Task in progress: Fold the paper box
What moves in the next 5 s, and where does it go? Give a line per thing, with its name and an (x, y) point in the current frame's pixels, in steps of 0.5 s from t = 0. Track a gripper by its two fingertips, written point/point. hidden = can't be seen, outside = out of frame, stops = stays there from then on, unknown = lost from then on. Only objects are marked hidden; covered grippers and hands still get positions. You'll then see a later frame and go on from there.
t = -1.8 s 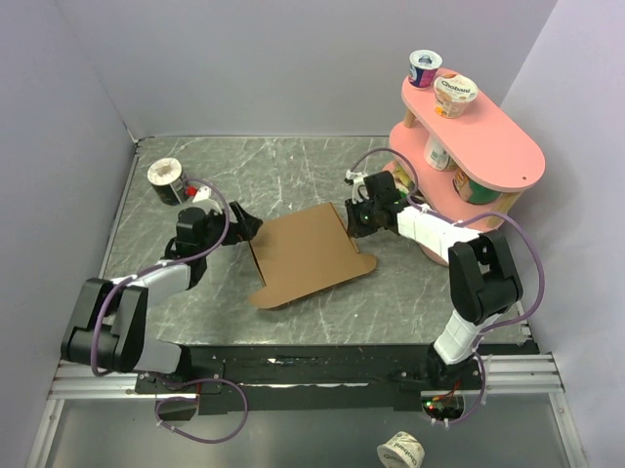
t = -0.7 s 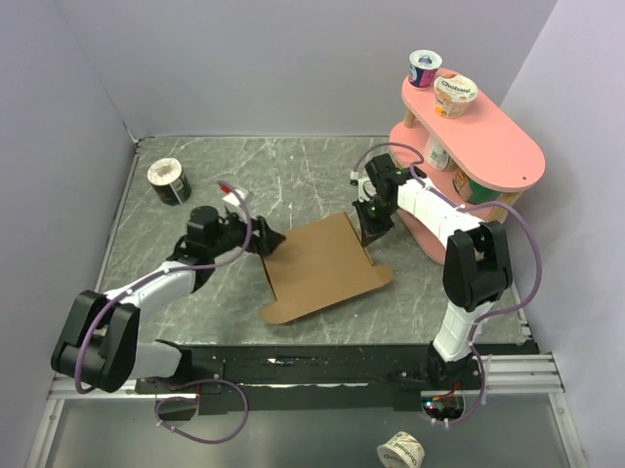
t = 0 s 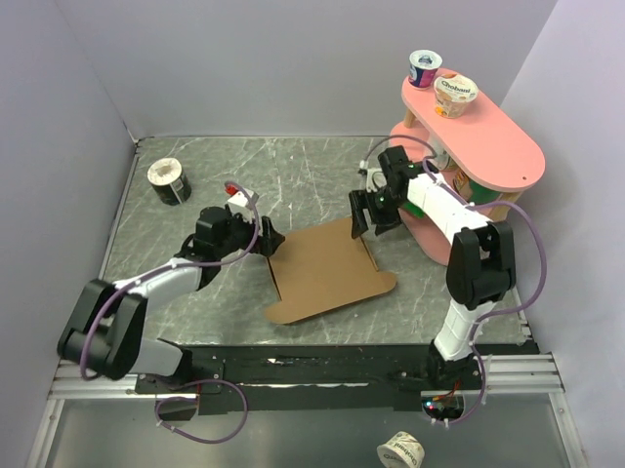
brown cardboard box: (326, 269) (326, 269) (323, 266) (324, 253) (327, 248) (328, 247) (327, 246) (323, 244) (324, 247) (326, 248) (331, 241)
robot's left gripper: (259, 227)/(283, 236) (274, 227)/(290, 234) (285, 226)/(291, 229) (287, 217)/(293, 219) (287, 216)/(293, 218) (287, 216)/(292, 217) (277, 215)/(292, 218) (254, 170)/(272, 172) (241, 187)/(259, 187) (248, 197)/(262, 202) (254, 223)/(261, 222)
robot's right gripper: (353, 237)/(375, 233) (347, 235)/(369, 230) (325, 275)/(342, 250) (317, 296)/(326, 262) (314, 295)/(316, 264) (316, 290)/(315, 263) (319, 275)/(319, 270) (314, 268)/(314, 267) (314, 258)/(314, 258) (317, 246)/(317, 246) (319, 231)/(319, 231)

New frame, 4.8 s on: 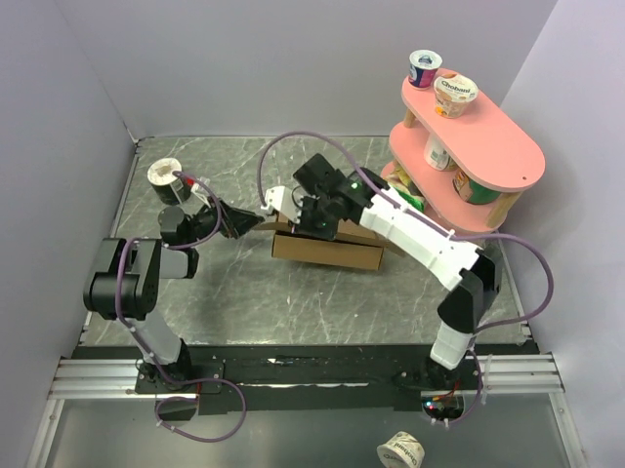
brown cardboard box: (329, 243) (336, 236) (342, 230) (344, 228) (345, 238) (346, 253) (348, 263) (350, 268) (353, 271) (355, 275) (357, 275)
robot's left gripper: (254, 214)/(263, 218) (251, 212)/(264, 224) (271, 210)/(283, 230) (289, 217)/(301, 241) (284, 215)/(301, 242) (284, 231)/(300, 262) (293, 252)/(303, 283) (293, 249)/(304, 278) (298, 248)/(306, 277) (303, 252)/(309, 279) (307, 249)/(313, 271)
robot's right gripper: (316, 235)/(316, 235) (321, 224)/(321, 224) (331, 216)/(331, 216) (334, 215)/(334, 215) (328, 220)/(328, 220) (329, 236)/(329, 236) (332, 246)/(332, 246) (330, 251)/(331, 251) (328, 253)/(329, 252) (330, 258)/(340, 237) (323, 248)/(336, 222)

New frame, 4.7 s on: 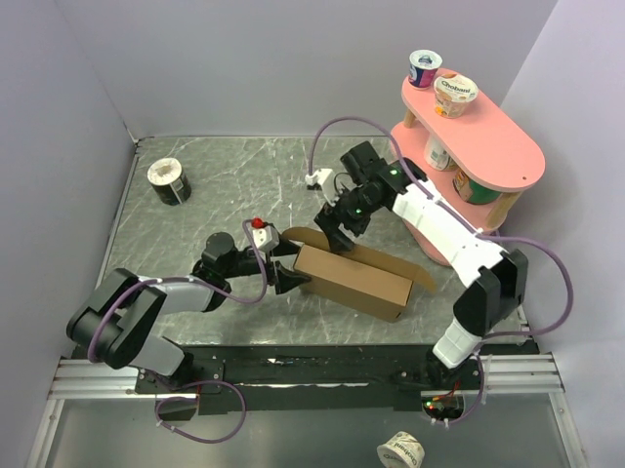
brown cardboard box: (356, 276) (358, 275) (359, 273) (355, 272) (350, 270) (345, 269) (342, 267) (340, 266) (337, 265) (334, 262) (333, 261)
robot's left gripper: (304, 251)/(310, 277) (306, 249)/(312, 271) (307, 248)/(313, 269) (291, 245)/(301, 268) (272, 224)/(287, 246) (271, 214)/(288, 236) (287, 224)/(291, 230) (292, 222)/(293, 224) (291, 220)/(294, 222) (282, 224)/(293, 230) (271, 229)/(282, 234)
robot's right gripper: (332, 252)/(344, 229) (325, 261)/(338, 236) (325, 272)/(337, 242) (327, 265)/(335, 243) (319, 264)/(327, 241) (312, 261)/(318, 237) (311, 261)/(318, 238) (309, 257)/(317, 234) (306, 254)/(316, 231) (302, 256)/(310, 232) (302, 256)/(310, 232)

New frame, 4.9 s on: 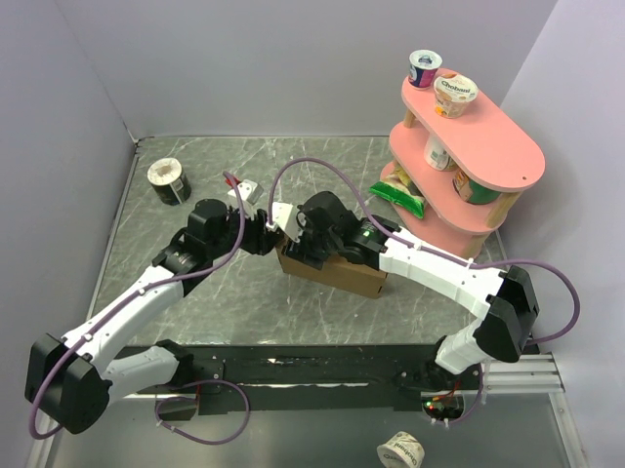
robot's left gripper: (271, 229)/(283, 234) (274, 231)/(278, 233) (277, 230)/(278, 231) (278, 229)/(278, 229) (279, 229)/(279, 229) (280, 228)/(280, 228) (280, 229)/(280, 229) (283, 229)/(283, 229) (286, 225)/(286, 225) stops
robot's right gripper: (302, 256)/(310, 232) (302, 256)/(310, 232) (301, 256)/(309, 232) (301, 256)/(309, 232) (301, 255)/(309, 231) (302, 254)/(310, 230) (302, 254)/(310, 230) (301, 260)/(315, 228) (352, 237)/(379, 214) (386, 270)/(414, 259) (396, 270)/(407, 266)

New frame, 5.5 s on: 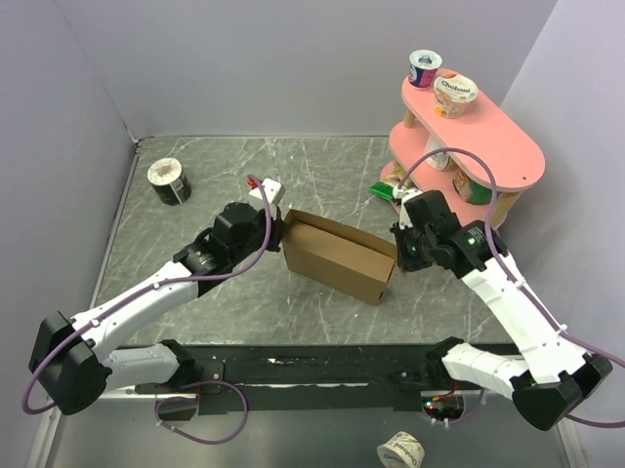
brown cardboard box: (340, 255) (338, 248) (336, 244) (335, 243) (334, 242) (334, 242) (335, 241) (336, 240) stops
robot's right gripper: (399, 262)/(399, 262) (395, 245)/(395, 245) (391, 235)/(391, 235) (389, 233)/(389, 233) (388, 230)/(388, 230) (388, 230)/(388, 230) (389, 231)/(389, 231) (388, 234)/(388, 234) (377, 240)/(395, 241) (372, 252)/(406, 247) (382, 225)/(415, 221)

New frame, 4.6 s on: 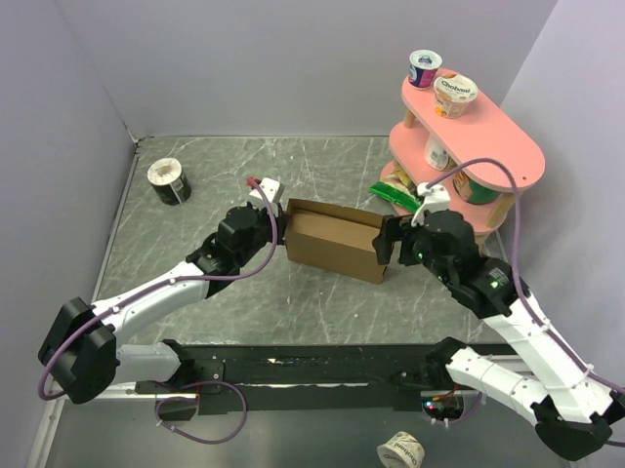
robot's left gripper: (290, 216)/(290, 216) (290, 216)/(290, 216) (290, 216)/(290, 216) (289, 216)/(289, 216) (286, 215)/(286, 215) (287, 215)/(287, 215) (285, 215)/(285, 215) (284, 218)/(287, 219) (271, 225)/(291, 232) (266, 225)/(287, 232) (269, 227)/(274, 229)
robot's right gripper: (374, 240)/(410, 235) (388, 228)/(418, 225) (402, 243)/(410, 242) (400, 239)/(400, 239) (397, 235)/(397, 235) (397, 232)/(397, 232) (398, 228)/(398, 228) stops

